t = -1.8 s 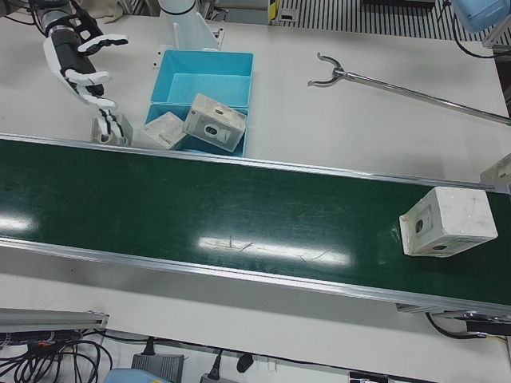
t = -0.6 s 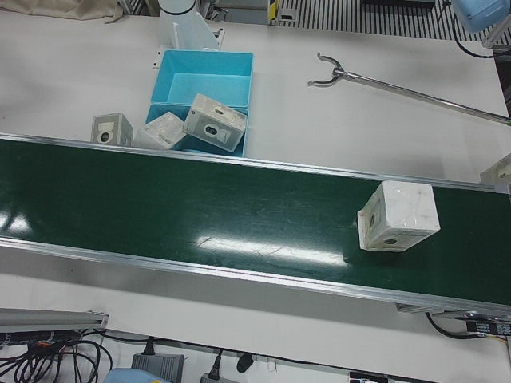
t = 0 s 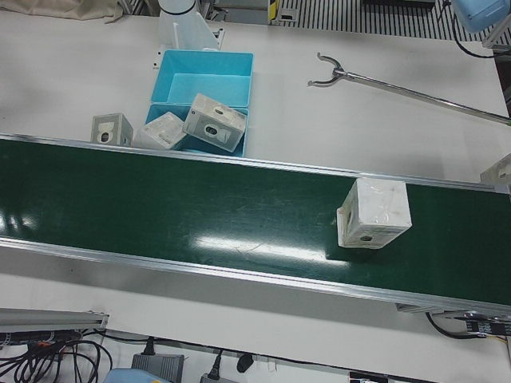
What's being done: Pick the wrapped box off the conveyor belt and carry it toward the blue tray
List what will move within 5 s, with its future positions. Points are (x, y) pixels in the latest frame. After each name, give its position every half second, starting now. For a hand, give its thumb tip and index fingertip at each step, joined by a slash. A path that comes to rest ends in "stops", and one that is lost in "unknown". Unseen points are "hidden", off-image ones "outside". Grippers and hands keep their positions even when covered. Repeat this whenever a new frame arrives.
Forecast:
white plastic-wrapped box: (373, 213) (353, 211) (333, 209) (313, 206) (294, 204) (273, 202) (252, 199) (233, 197) (213, 195) (195, 193) (176, 191)

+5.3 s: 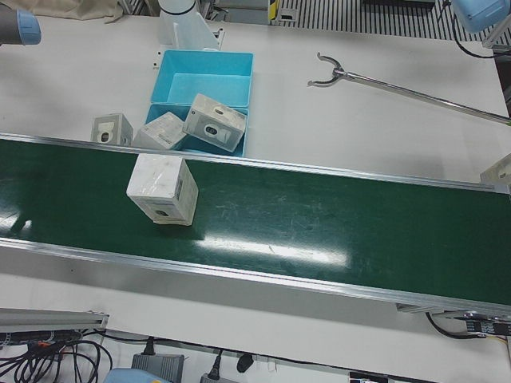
white plastic-wrapped box: (164, 189) (145, 187) (126, 185) (107, 183) (90, 180) (73, 178) (57, 176) (40, 174) (25, 172) (50, 139) (79, 104)
black and white five-fingered robot hand: outside outside outside outside outside (21, 129)/(0, 181) (24, 132)/(0, 183) (28, 134)/(0, 186) (26, 139)/(1, 187) (52, 106)/(31, 150) (80, 70)/(62, 112)

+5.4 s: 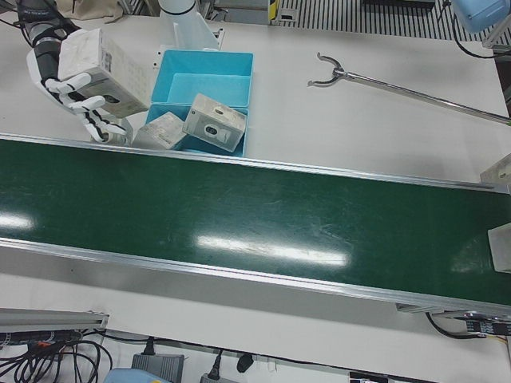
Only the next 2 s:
white plastic-wrapped box: (104, 73) (127, 82) (150, 92) (163, 102) (161, 111)
white plastic-wrapped box: (509, 243) (502, 239) (494, 235) (483, 232) (468, 230)
black and white five-fingered robot hand: (105, 38)/(90, 77) (121, 38)/(108, 79) (138, 38)/(126, 81) (143, 39)/(131, 81) (132, 42)/(118, 79)

